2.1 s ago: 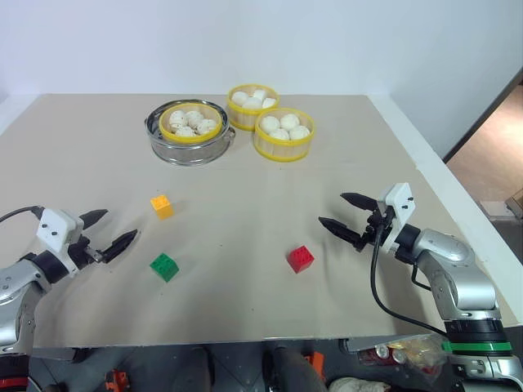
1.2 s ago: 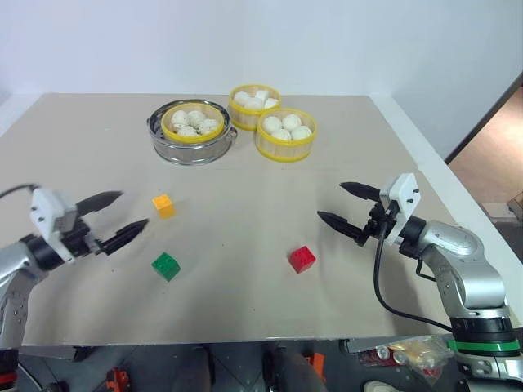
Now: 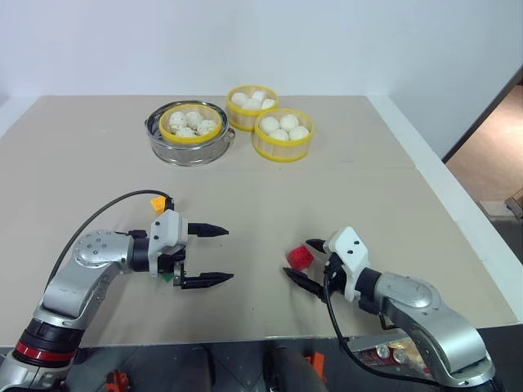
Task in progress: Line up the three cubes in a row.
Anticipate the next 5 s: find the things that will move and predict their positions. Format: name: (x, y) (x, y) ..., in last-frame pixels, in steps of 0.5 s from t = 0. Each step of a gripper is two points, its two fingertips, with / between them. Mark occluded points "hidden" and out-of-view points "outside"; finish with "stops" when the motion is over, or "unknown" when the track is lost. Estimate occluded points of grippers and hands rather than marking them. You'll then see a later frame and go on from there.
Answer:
red cube: (301, 259) (293, 240) (287, 223) (287, 225) stops
green cube: (164, 267) (164, 267) (164, 267) (164, 267) (164, 267) (164, 267) (164, 267) (164, 267) (176, 262) (205, 250) (234, 238)
left gripper: (229, 233)/(234, 275) (227, 232)/(232, 273) (222, 229)/(229, 268) (207, 221)/(220, 256) (192, 213)/(210, 244) (174, 216)/(198, 240) (173, 232)/(193, 251) (171, 248)/(188, 261) (185, 253)/(196, 263) (216, 243)/(224, 255) (247, 234)/(251, 248)
right gripper: (306, 241)/(283, 267) (296, 228)/(282, 247) (287, 211)/(279, 230) (282, 204)/(278, 231) (277, 198)/(277, 232) (272, 198)/(275, 238) (271, 197)/(271, 238) (269, 196)/(268, 238) (271, 197)/(269, 238) (275, 199)/(273, 238) (279, 202)/(277, 238)

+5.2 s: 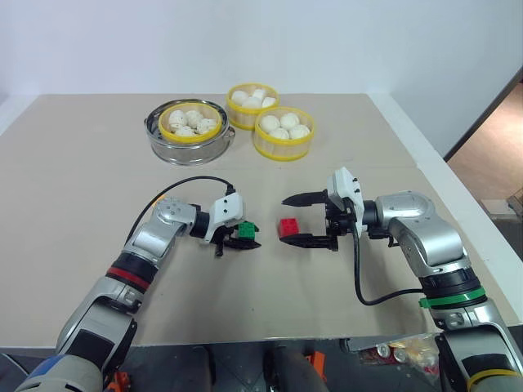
yellow cube: (163, 207) (163, 207) (163, 207) hidden (163, 207) (163, 207) (163, 207) (161, 204) (167, 209) (184, 230) (196, 240)
left gripper: (259, 230)/(261, 245) (259, 231)/(261, 246) (259, 229)/(262, 244) (253, 219)/(258, 246) (233, 184)/(245, 215) (186, 178)/(205, 204) (148, 182)/(169, 203) (164, 194)/(181, 214) (176, 203)/(185, 218) (198, 227)/(202, 241) (211, 237)/(213, 252)
right gripper: (281, 203)/(279, 238) (282, 202)/(280, 238) (283, 202)/(280, 238) (284, 203)/(281, 239) (285, 201)/(282, 237) (282, 194)/(277, 229) (281, 187)/(274, 221) (288, 188)/(280, 222) stops

